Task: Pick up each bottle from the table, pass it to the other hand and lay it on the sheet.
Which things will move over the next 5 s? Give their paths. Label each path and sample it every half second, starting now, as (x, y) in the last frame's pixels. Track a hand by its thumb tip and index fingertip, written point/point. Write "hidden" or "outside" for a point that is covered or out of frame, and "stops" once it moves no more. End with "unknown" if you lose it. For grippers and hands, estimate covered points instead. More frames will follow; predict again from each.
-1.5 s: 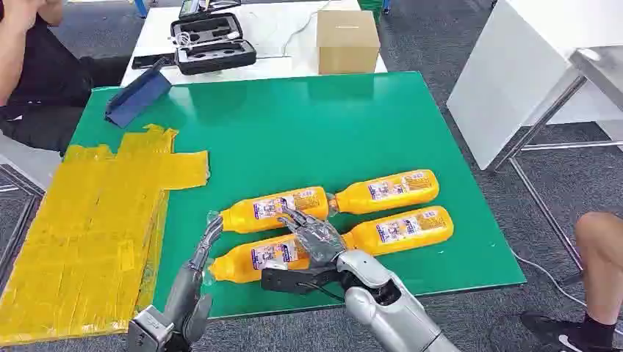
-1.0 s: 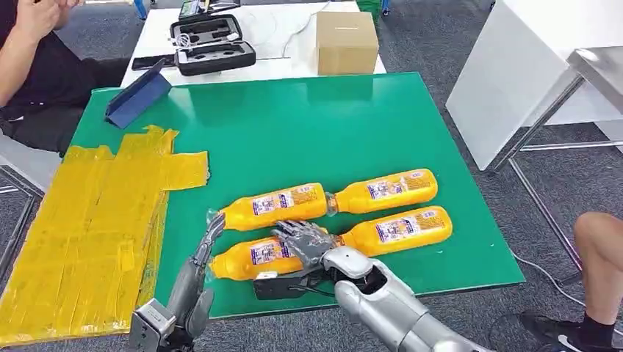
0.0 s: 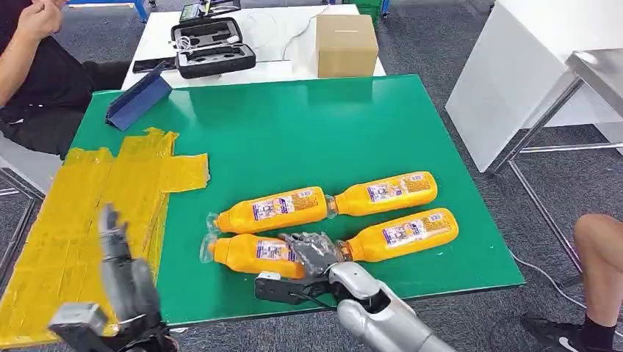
orange bottle: (265, 256) (256, 244) (247, 232) (240, 231) (200, 278) (190, 295) (190, 294) (191, 294) (200, 291) (161, 257) (114, 209)
left robot hand: (142, 263)/(109, 206) (160, 284)/(149, 223) (178, 305)/(190, 240) (200, 340)/(228, 268) (214, 325)/(218, 254) (213, 314)/(216, 256) (201, 311)/(208, 256) (203, 309)/(205, 264) (225, 308)/(216, 261) (192, 269)/(168, 223) (159, 219)/(154, 179)
right robot hand: (287, 276)/(280, 236) (277, 272)/(273, 223) (267, 268)/(266, 211) (260, 269)/(260, 212) (239, 308)/(225, 250) (231, 324)/(215, 266) (228, 326)/(213, 270) (228, 327)/(210, 270) (232, 325)/(218, 262) (256, 304)/(267, 231) (273, 290)/(275, 219)
human hand on the left: (54, 4)/(61, 3) (59, 7)/(67, 9) (65, 9)/(72, 14) (91, 77)/(100, 82) (99, 98)/(109, 102) (99, 99)/(109, 103) (104, 85)/(114, 88) (100, 93)/(110, 96) (98, 99)/(107, 103) stops
human hand on the right: (58, 2)/(67, 1) (65, 4)/(75, 5) (73, 5)/(83, 10) (105, 54)/(103, 64) (123, 64)/(119, 75) (126, 67)/(119, 80) (128, 64)/(121, 76) (128, 61)/(122, 72) stops

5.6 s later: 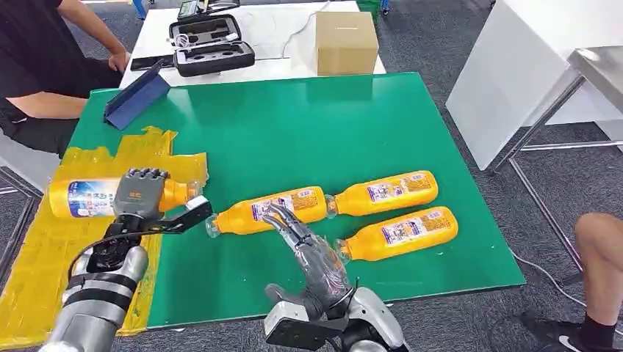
orange bottle: (122, 197) (138, 213) (142, 210) (142, 211) (142, 212) (142, 212) (126, 196) (135, 150) (169, 91) (183, 69) (176, 69)
orange bottle: (272, 210) (272, 210) (272, 210) (272, 210) (272, 210) (272, 210) (267, 209) (264, 220) (262, 241) (270, 241) (275, 220)
left robot hand: (161, 206)/(165, 175) (170, 224)/(177, 194) (177, 226)/(176, 189) (164, 198)/(150, 158) (141, 182)/(122, 133) (130, 183)/(117, 125) (137, 180)/(128, 118) (136, 176)/(131, 111) (131, 173)/(131, 105) (127, 172)/(129, 102) (127, 167)/(132, 107)
right robot hand: (269, 289)/(264, 217) (264, 296)/(257, 226) (259, 295)/(254, 228) (261, 267)/(266, 203) (273, 239)/(284, 185) (283, 226)/(296, 184) (286, 222)/(289, 186) (288, 232)/(282, 197) (289, 248)/(277, 213) (295, 248)/(285, 213) (300, 233)/(292, 199)
human hand on the left: (97, 99)/(107, 103) (64, 101)/(75, 108) (66, 99)/(75, 107) (66, 99)/(74, 106) (68, 97)/(75, 105) (89, 135)/(88, 154) (94, 159)/(93, 184) (117, 135)/(123, 155) (163, 98)/(175, 110) (179, 83)/(193, 92) (164, 84)/(177, 101)

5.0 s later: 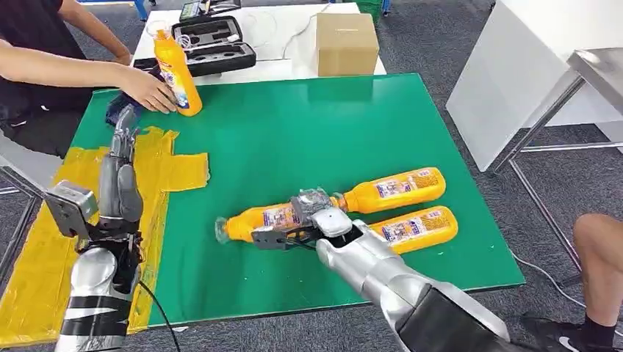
orange bottle: (275, 220) (237, 163) (240, 154) (209, 167) (180, 221) (174, 244) (176, 248) (173, 240) (159, 218) (146, 213) (132, 237)
tablet in blue case: (138, 95) (136, 95) (130, 94) (119, 91) stops
left robot hand: (127, 167)/(132, 107) (138, 213)/(150, 173) (166, 224)/(160, 182) (199, 234)/(192, 188) (184, 245)/(184, 188) (177, 253)/(177, 200) (179, 256)/(184, 218) (182, 247)/(182, 211) (184, 222)/(169, 191) (184, 218)/(166, 189) (182, 246)/(180, 215)
right robot hand: (300, 233)/(292, 199) (273, 196)/(270, 151) (275, 191)/(274, 142) (245, 206)/(245, 155) (221, 253)/(212, 200) (217, 278)/(204, 224) (218, 281)/(205, 225) (220, 274)/(210, 218) (218, 255)/(222, 196) (230, 246)/(241, 182) (264, 252)/(268, 180)
human hand on the left: (164, 84)/(177, 101) (153, 70)/(153, 87) (149, 70)/(148, 86) (135, 66)/(140, 84) (104, 70)/(115, 63) (96, 87)/(106, 81) (93, 90)/(103, 84) (95, 87)/(105, 82) (99, 84)/(109, 77) stops

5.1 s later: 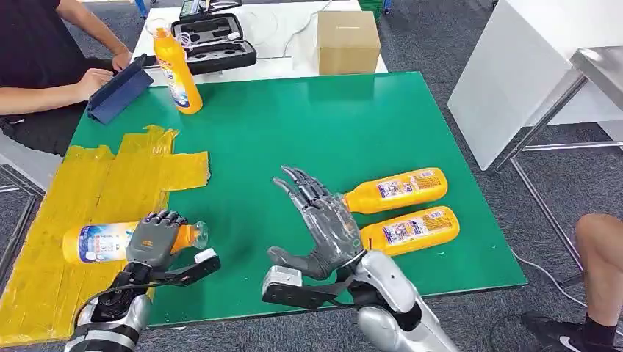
orange bottle: (129, 241) (141, 234) (139, 233) (140, 230) (136, 182) (133, 107) (149, 78) stops
orange bottle: (400, 234) (400, 234) (400, 234) (400, 234) (400, 234) (400, 234) (400, 234) (400, 234) (397, 232) (392, 233) (374, 237)
left robot hand: (182, 252)/(183, 220) (192, 261)/(190, 216) (155, 252)/(139, 185) (107, 251)/(93, 168) (111, 254)/(99, 166) (113, 253)/(103, 163) (111, 252)/(102, 161) (109, 248)/(101, 158) (111, 243)/(105, 153) (112, 237)/(112, 151) (119, 234)/(134, 162)
right robot hand: (271, 253)/(274, 180) (328, 266)/(336, 197) (379, 279)/(382, 216) (426, 274)/(434, 214) (445, 258)/(464, 204) (432, 248)/(449, 195) (417, 248)/(424, 195) (421, 253)/(423, 207) (424, 250)/(422, 209) (424, 250)/(418, 213) (406, 258)/(401, 219)
human hand on the left: (103, 81)/(113, 75) (104, 82)/(114, 76) (91, 114)/(90, 123) (114, 177)/(100, 208) (130, 165)/(131, 199) (119, 106)/(143, 135) (142, 81)/(161, 89) (109, 39)/(116, 29) (120, 48)/(128, 46) (128, 55)/(138, 61) (127, 58)/(137, 63)

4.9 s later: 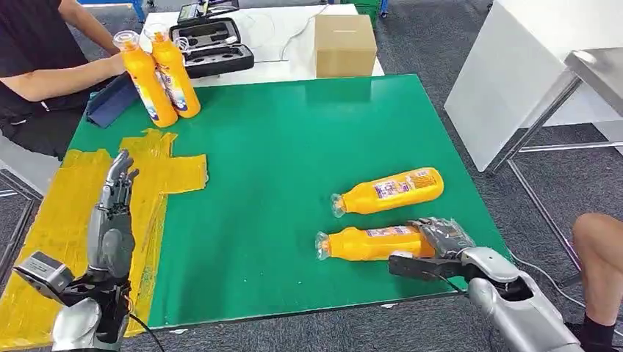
orange bottle: (382, 243) (346, 212) (327, 173) (244, 175) (209, 202) (196, 227) (200, 224) (200, 227) (184, 222) (169, 217) (158, 216)
left robot hand: (114, 231)/(129, 156) (140, 245)/(152, 190) (182, 268)/(187, 203) (208, 265)/(209, 199) (218, 259)/(211, 188) (223, 253)/(211, 179) (226, 252)/(220, 187) (227, 254)/(220, 211) (202, 244)/(201, 202) (177, 233)/(182, 193) (171, 230)/(176, 193)
right robot hand: (417, 261)/(409, 223) (361, 249)/(368, 203) (337, 214)/(355, 173) (269, 223)/(281, 178) (239, 245)/(246, 204) (227, 263)/(230, 227) (230, 263)/(237, 231) (232, 264)/(238, 233) (258, 246)/(267, 205) (285, 228)/(296, 176) (307, 215)/(313, 164)

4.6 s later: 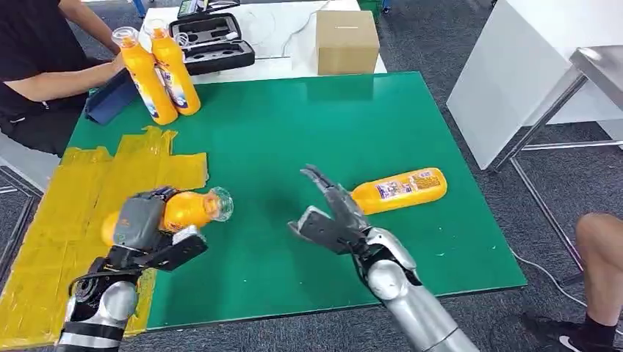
orange bottle: (165, 216) (156, 216) (146, 217) (147, 223) (152, 231) (156, 238) (153, 249) (152, 249) (129, 224) (96, 161) (92, 92)
left robot hand: (172, 231)/(178, 192) (170, 230)/(175, 193) (168, 228)/(173, 195) (154, 215)/(155, 178) (137, 200)/(133, 157) (121, 185)/(111, 135) (90, 193)/(92, 138) (97, 194)/(106, 136) (121, 196)/(114, 132) (127, 194)/(114, 127) (103, 189)/(109, 123)
right robot hand: (290, 225)/(302, 170) (311, 213)/(315, 163) (332, 201)/(329, 155) (343, 201)/(344, 154) (353, 204)/(358, 156) (362, 207)/(373, 157) (415, 228)/(432, 182) (437, 214)/(460, 174) (425, 197)/(444, 157) (412, 192)/(417, 152) (409, 205)/(397, 165)
human hand on the left: (128, 58)/(138, 63) (128, 58)/(138, 63) (128, 58)/(138, 63) (115, 83)/(123, 90) (98, 113)/(104, 123) (82, 144)/(85, 156) (114, 191)/(107, 211) (133, 213)/(120, 241) (113, 194)/(98, 227) (93, 150)/(90, 175) (100, 104)/(118, 116)

